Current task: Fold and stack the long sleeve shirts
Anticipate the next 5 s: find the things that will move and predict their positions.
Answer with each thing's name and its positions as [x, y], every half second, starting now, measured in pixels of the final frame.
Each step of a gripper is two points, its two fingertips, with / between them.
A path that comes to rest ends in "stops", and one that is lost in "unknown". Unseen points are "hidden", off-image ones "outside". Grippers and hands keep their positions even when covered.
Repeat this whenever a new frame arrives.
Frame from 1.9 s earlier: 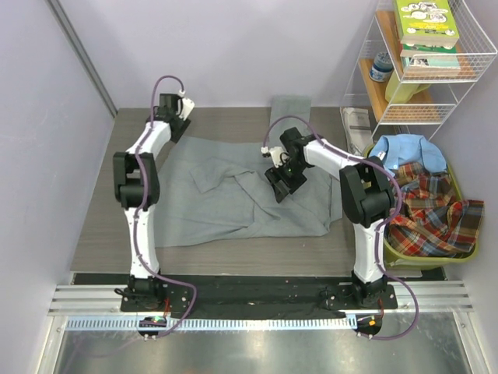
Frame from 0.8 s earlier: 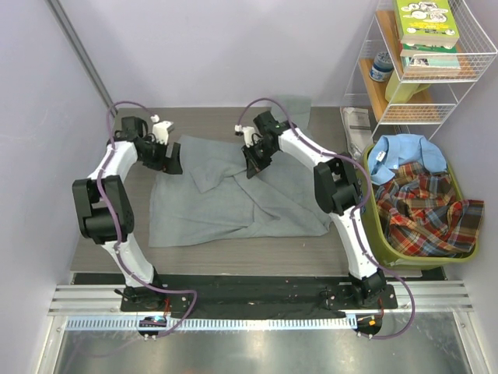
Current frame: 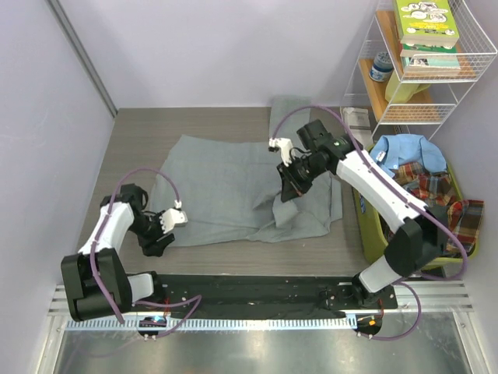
robot's left gripper: [158, 241]/[162, 255] [156, 240]/[160, 255] [157, 240]/[160, 255] [158, 245]/[159, 254] [158, 241]/[158, 241] [160, 214]/[160, 214] [166, 194]/[166, 194] [166, 191]/[169, 194] [173, 181]/[183, 192] [169, 200]/[175, 207] [166, 201]/[180, 215]
robot's right gripper: [283, 199]/[283, 199] [296, 246]/[296, 246] [280, 277]/[280, 276] [265, 266]/[265, 266] [271, 228]/[272, 228] [284, 196]/[284, 196] [285, 170]/[285, 170] [282, 167]/[286, 161] [297, 189]/[311, 182] [302, 221]/[309, 219] [292, 199]/[305, 194]

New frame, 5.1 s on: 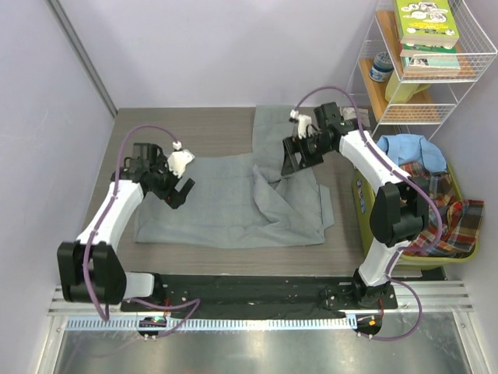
robot's left gripper: [166, 184]/[185, 201] [157, 156]/[183, 168] [176, 167]/[196, 184] [215, 186]/[223, 210] [229, 186]/[238, 210] [239, 190]/[239, 191] [224, 168]/[225, 168] [228, 188]/[229, 188] [232, 194]/[232, 194] [231, 218]/[231, 217] [238, 185]/[238, 184]
robot's right gripper: [282, 175]/[297, 170] [247, 175]/[263, 170] [249, 179]/[249, 179] [259, 193]/[259, 193] [261, 193]/[261, 193] [263, 194]/[263, 194] [267, 183]/[271, 161] [257, 190]/[266, 170] [249, 200]/[254, 176] [252, 216]/[255, 192] [249, 219]/[254, 200]

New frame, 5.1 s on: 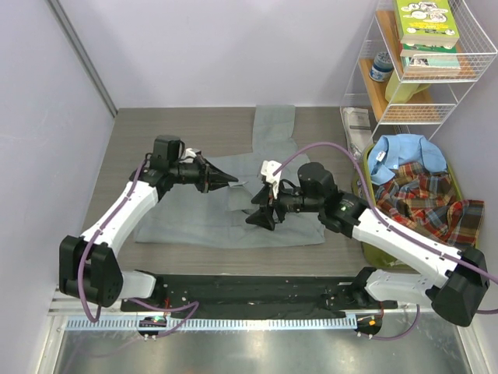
robot's left gripper: [237, 180]/[237, 180] [236, 180]/[236, 179] [221, 187]/[222, 166] [188, 158]/[202, 176] [235, 202]/[216, 223] [259, 197]/[238, 207] [260, 208]/[240, 213] [240, 214]/[238, 214] [245, 198]/[245, 198] [236, 149]/[236, 149] [210, 128]/[210, 128]
robot's right gripper: [246, 219]/[251, 201] [247, 206]/[249, 200] [250, 195]/[250, 195] [258, 214]/[262, 203] [282, 206]/[292, 201] [291, 206]/[300, 201] [294, 206]/[303, 201] [296, 207]/[304, 202] [296, 207]/[304, 203] [297, 202]/[308, 195] [299, 204]/[311, 196]

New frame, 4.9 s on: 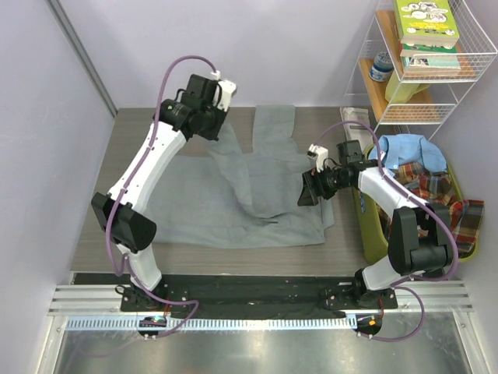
robot's left gripper: [216, 133]/[216, 133] [196, 124]/[196, 124] [216, 132]/[217, 132] [225, 114]/[225, 114] [219, 115]/[220, 116] [208, 141]/[208, 141] [190, 210]/[190, 211] [178, 218]/[177, 228] [186, 192]/[191, 209] [207, 188]/[212, 205] [217, 200]/[211, 220]
robot's right gripper: [299, 203]/[311, 195] [296, 208]/[307, 201] [299, 213]/[306, 209] [301, 215]/[301, 215] [309, 215]/[309, 215] [316, 216]/[316, 216] [316, 212]/[316, 212] [312, 226]/[322, 217] [295, 203]/[301, 197] [269, 204]/[276, 198] [251, 203]/[258, 198]

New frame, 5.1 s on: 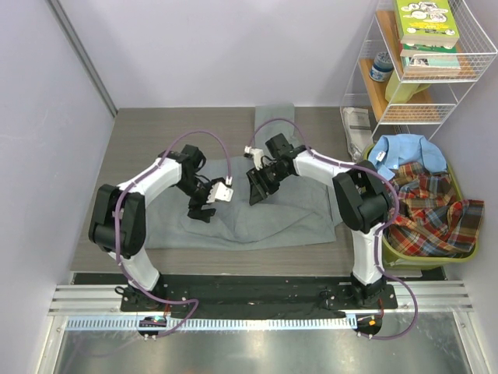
robot's left gripper: [217, 203]/[210, 222] [205, 218]/[204, 222] [190, 242]/[190, 242] [189, 232]/[189, 234] [184, 214]/[186, 225] [177, 217]/[182, 223] [175, 223]/[181, 229] [178, 227]/[181, 229] [180, 222]/[183, 226] [184, 224]/[187, 227] [187, 213]/[189, 215]
robot's right gripper: [250, 204]/[256, 200] [253, 204]/[253, 204] [253, 196]/[257, 193] [257, 200]/[260, 198] [253, 197]/[257, 193] [238, 204]/[242, 199] [241, 204]/[245, 198] [250, 198]/[255, 192] [261, 189]/[267, 183] [262, 191]/[267, 186] [264, 191]/[270, 186]

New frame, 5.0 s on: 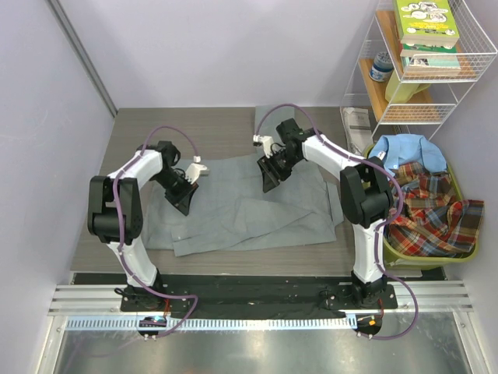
robot's left gripper: [187, 213]/[189, 215] [186, 223]/[190, 226] [188, 225]/[188, 225] [189, 208]/[189, 208] [186, 204]/[188, 206] [178, 198]/[192, 211] [170, 216]/[182, 227] [157, 216]/[171, 227] [158, 206]/[167, 214] [149, 217]/[156, 223] [149, 220]/[156, 227]
robot's right gripper: [264, 191]/[270, 186] [267, 193]/[272, 188] [266, 193]/[272, 188] [269, 192]/[275, 187] [275, 195]/[280, 191] [269, 211]/[273, 207] [276, 201]/[282, 197] [288, 209]/[294, 203] [277, 197]/[284, 192] [275, 199]/[282, 193] [272, 201]/[280, 196]

